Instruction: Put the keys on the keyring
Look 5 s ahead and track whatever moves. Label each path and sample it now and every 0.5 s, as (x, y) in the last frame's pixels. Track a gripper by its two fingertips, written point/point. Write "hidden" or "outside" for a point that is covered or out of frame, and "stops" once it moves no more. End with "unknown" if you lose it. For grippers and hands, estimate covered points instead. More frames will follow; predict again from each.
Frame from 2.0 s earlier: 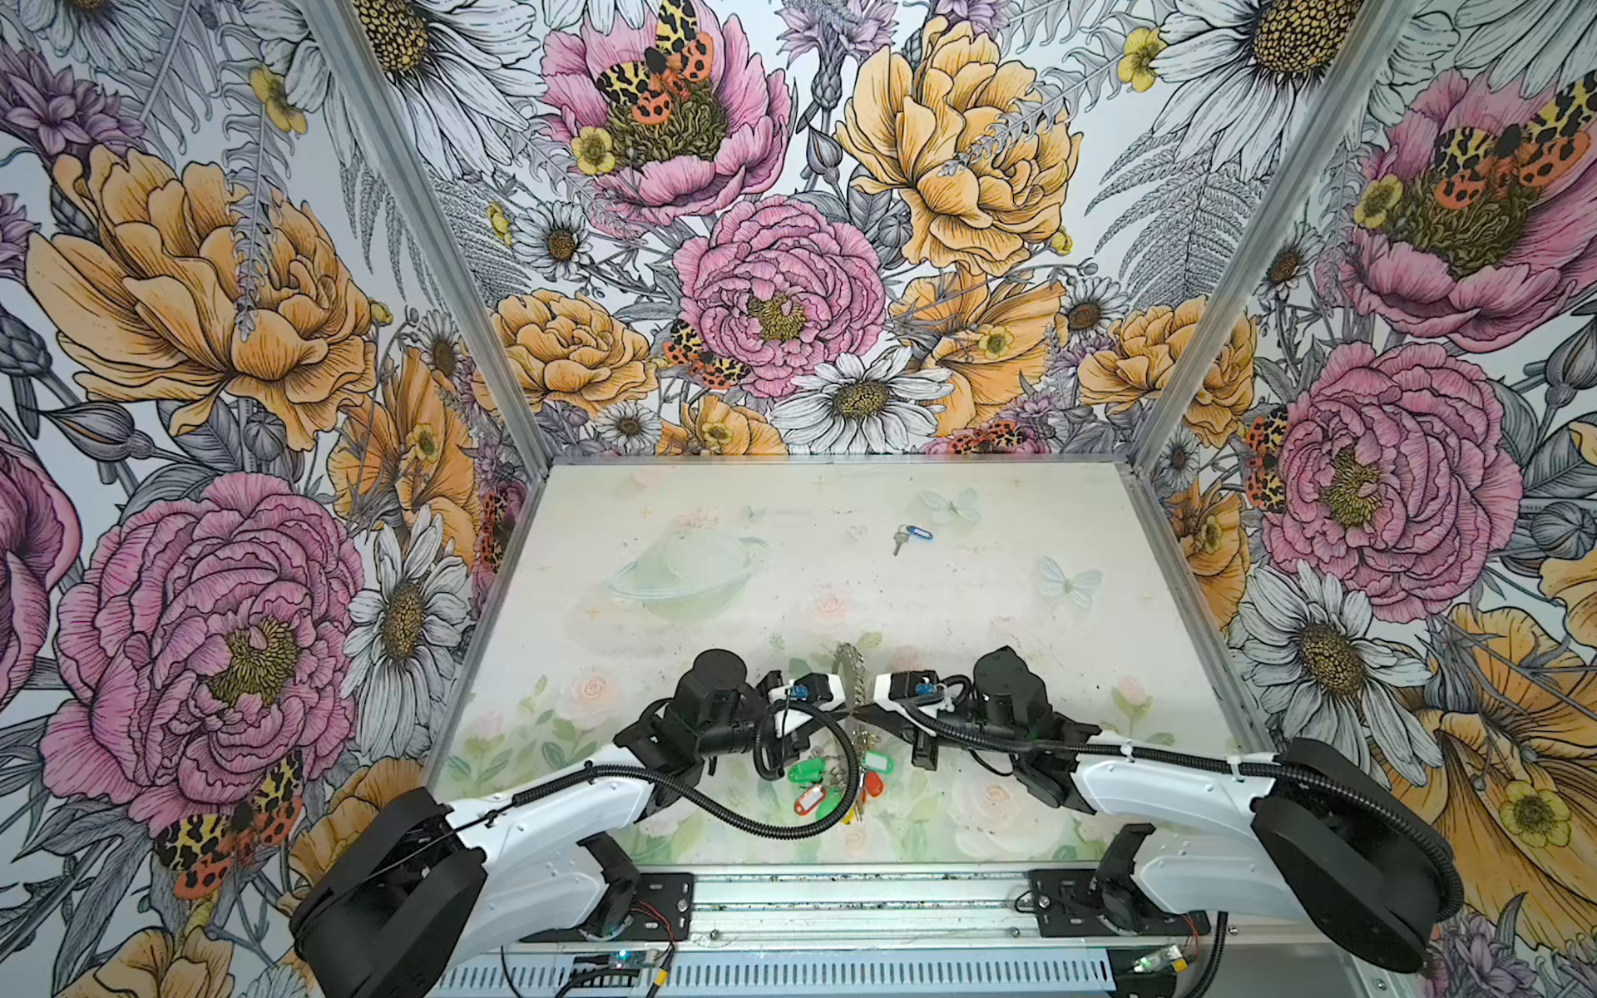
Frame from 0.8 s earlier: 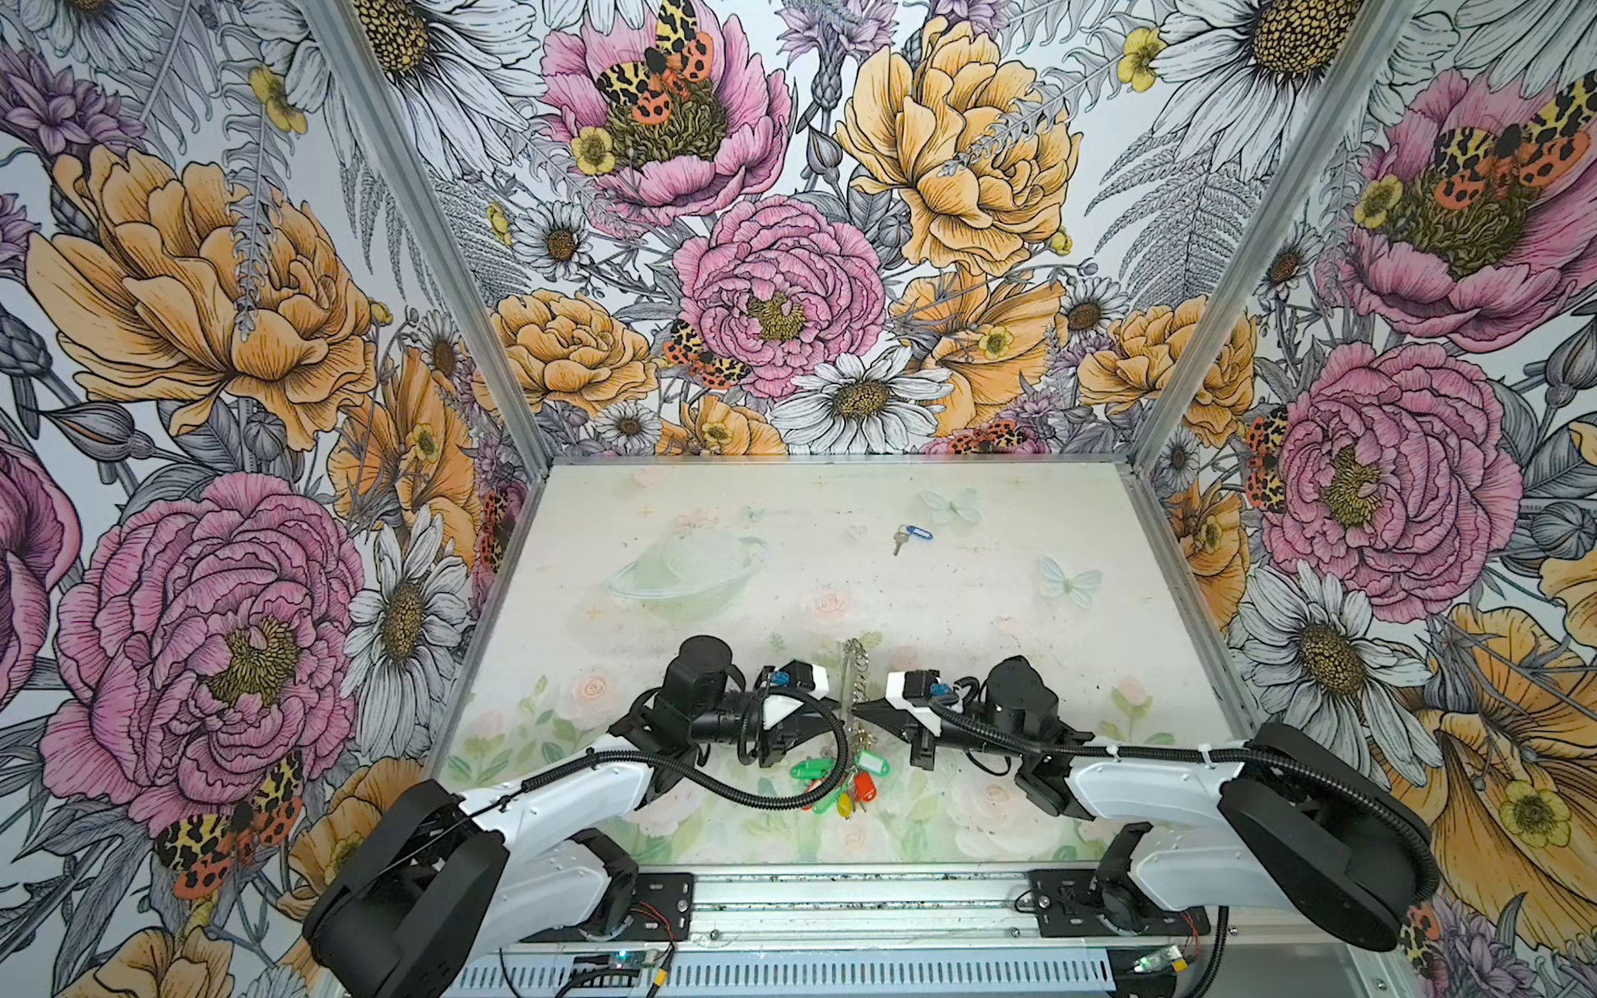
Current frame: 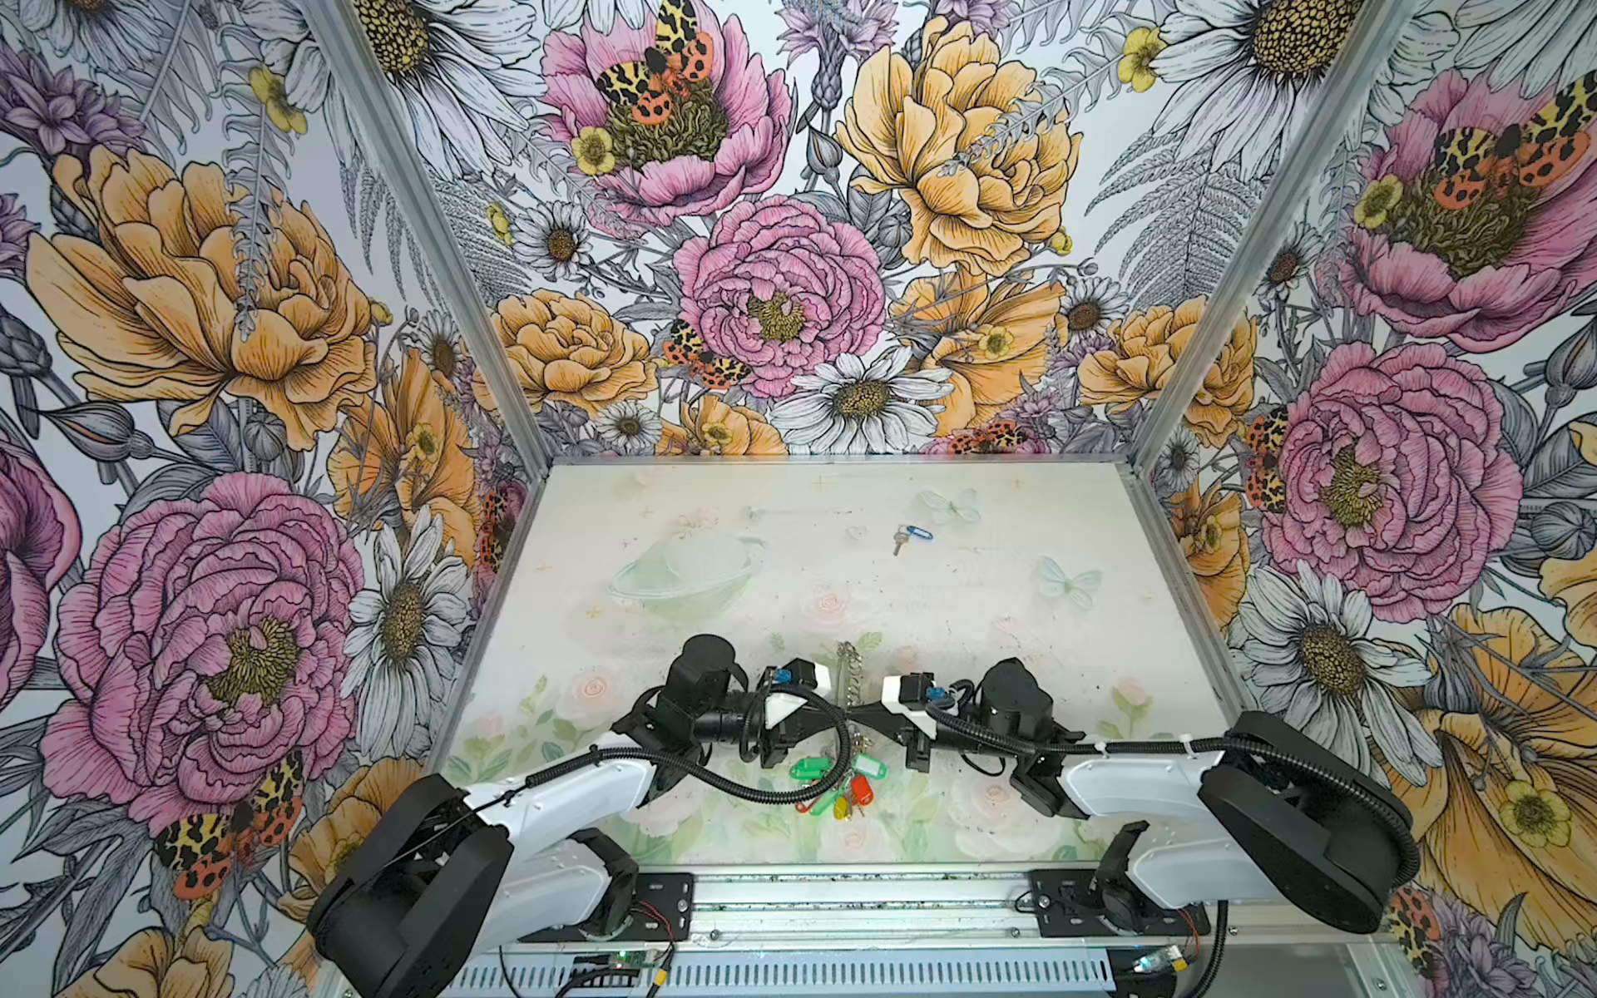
large metal keyring with coloured key tags: (846, 721) (843, 724) (842, 725) (840, 724) (836, 715) (824, 710) stops
key with blue tag: (911, 536) (911, 536) (911, 536) (911, 536) (911, 536) (911, 536) (911, 536) (911, 536) (911, 536) (913, 582) (917, 658)
robot's left gripper: (843, 715)/(844, 720) (844, 718)/(844, 721) (845, 722)/(845, 724) (844, 721)/(844, 721) (841, 707)/(841, 707) (832, 689)/(832, 689) (828, 680)/(828, 680) stops
robot's right gripper: (847, 713)/(848, 713) (847, 714)/(847, 713) (843, 716)/(843, 716) (843, 714)/(843, 713) (869, 678)/(879, 655) (960, 529)/(988, 526) (924, 526)/(946, 524) (910, 516)/(932, 515) (900, 530)/(920, 527) (911, 568)/(918, 566) (915, 669)/(923, 665)

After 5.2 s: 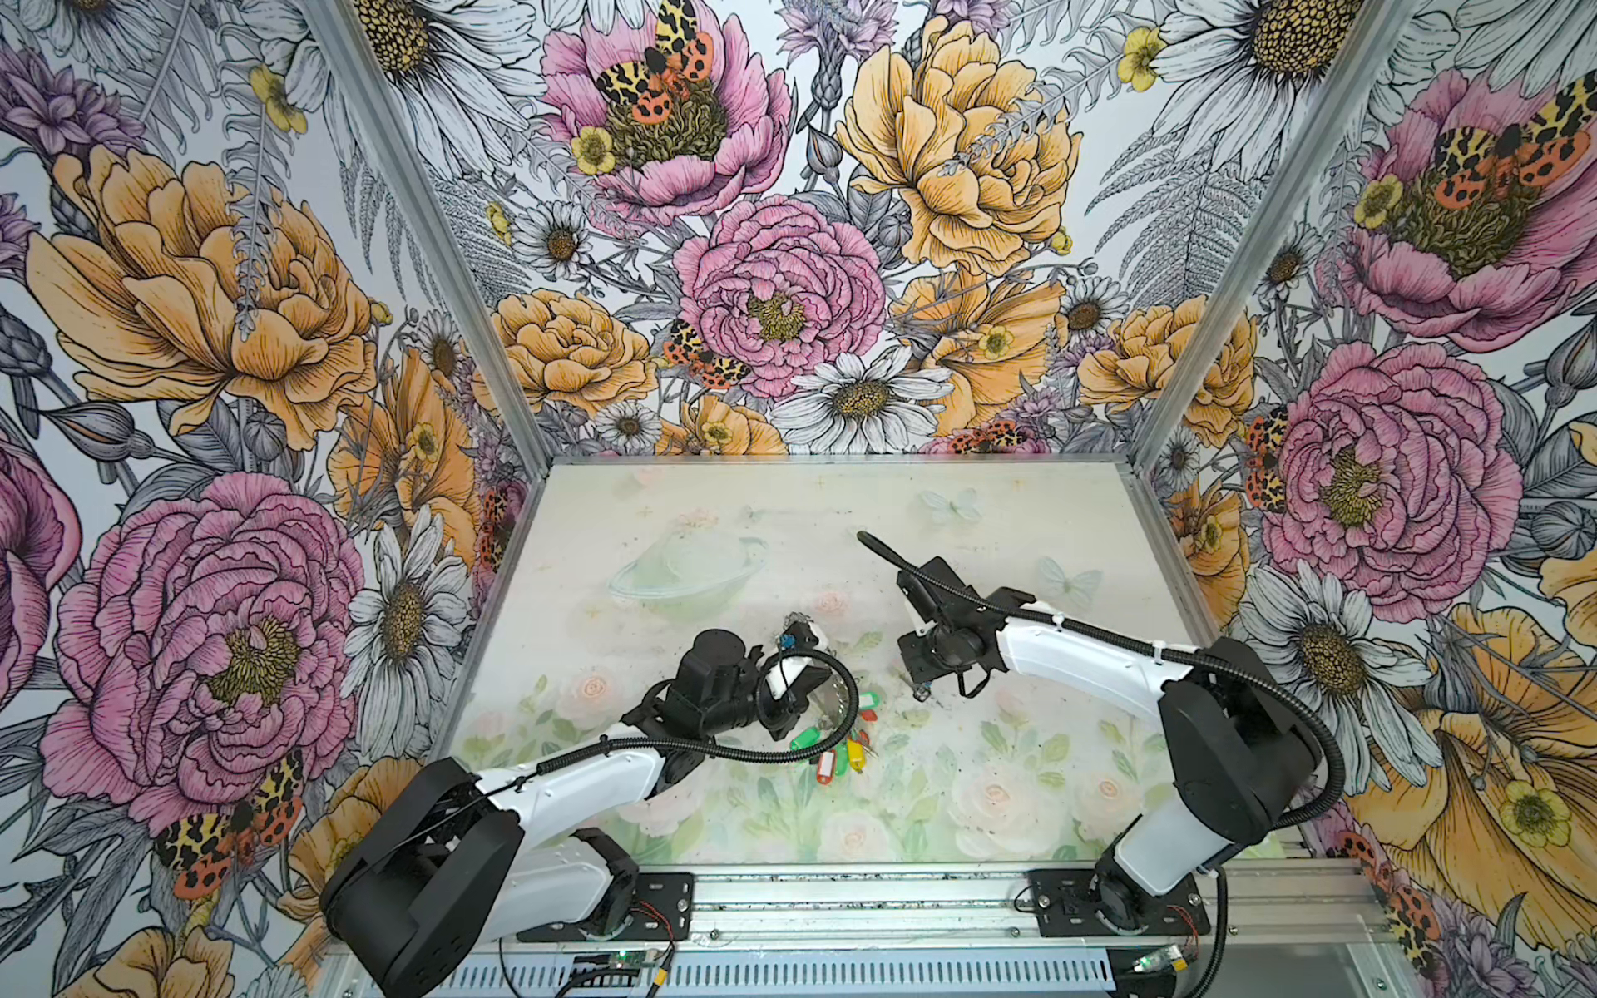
robot's right gripper: (913, 661)/(928, 655) (910, 674)/(927, 667) (906, 689)/(925, 681) (912, 689)/(925, 684) (918, 688)/(937, 681) (922, 688)/(939, 683) (922, 696)/(937, 692) (929, 687)/(945, 682) (927, 673)/(946, 669) stops

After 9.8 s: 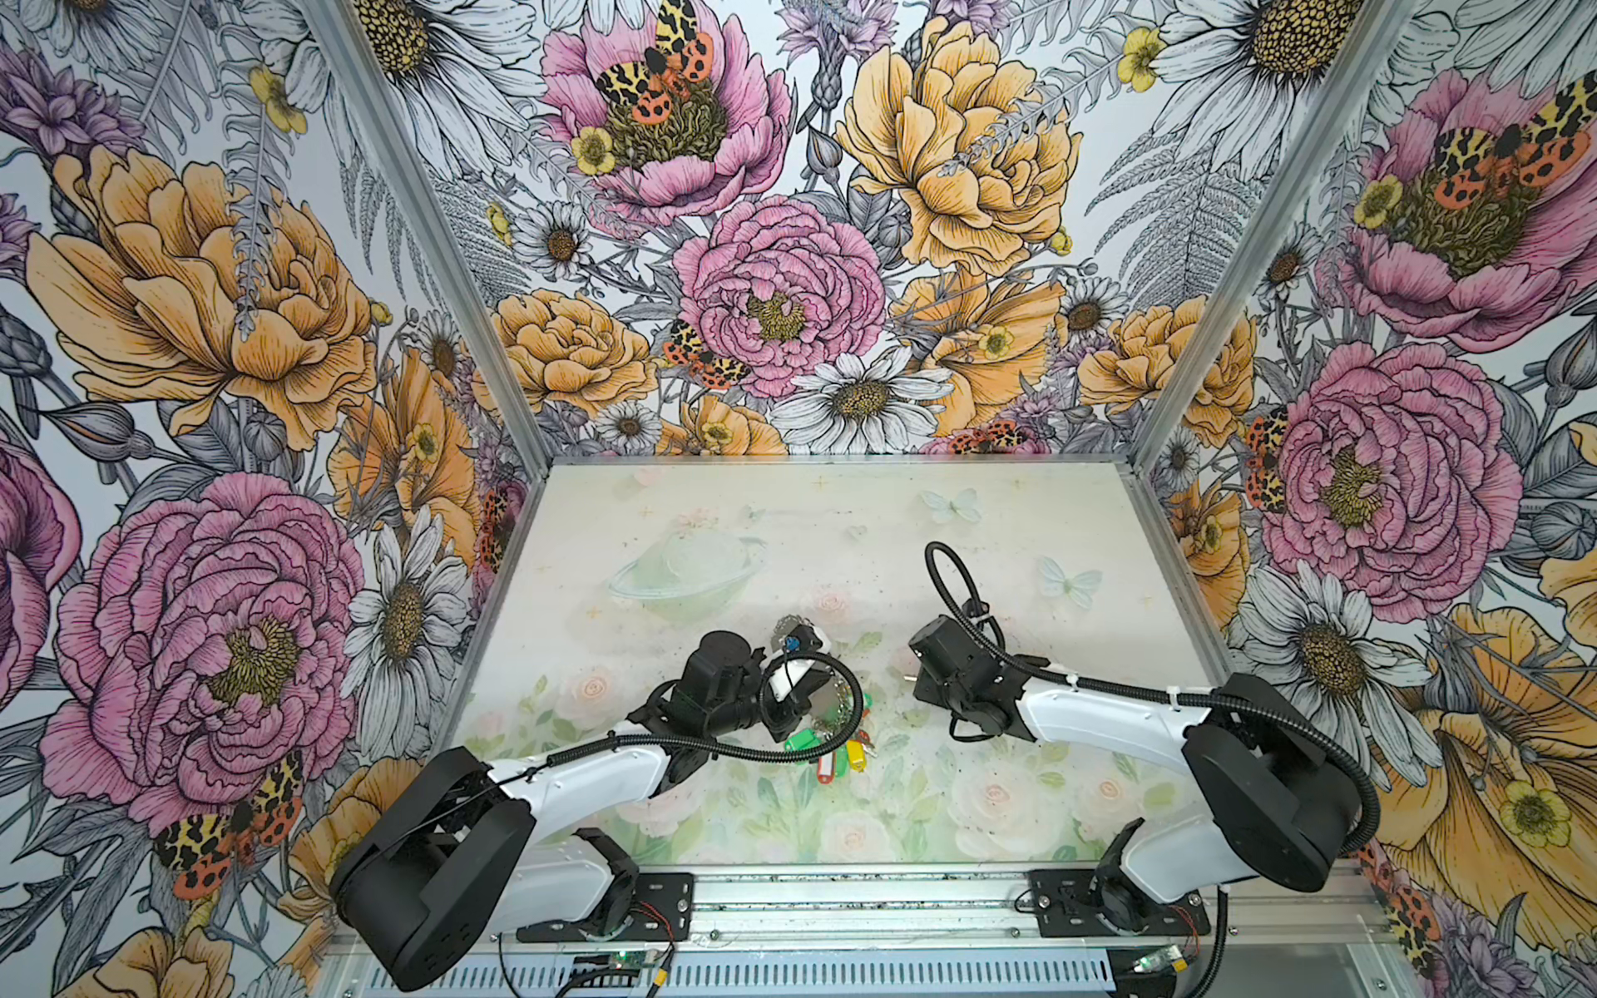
robot's left gripper: (828, 678)/(828, 678) (837, 690)/(837, 690) stops
robot's right gripper: (939, 676)/(939, 676) (913, 656)/(913, 656) (891, 693)/(892, 693) (872, 695)/(872, 694) stops

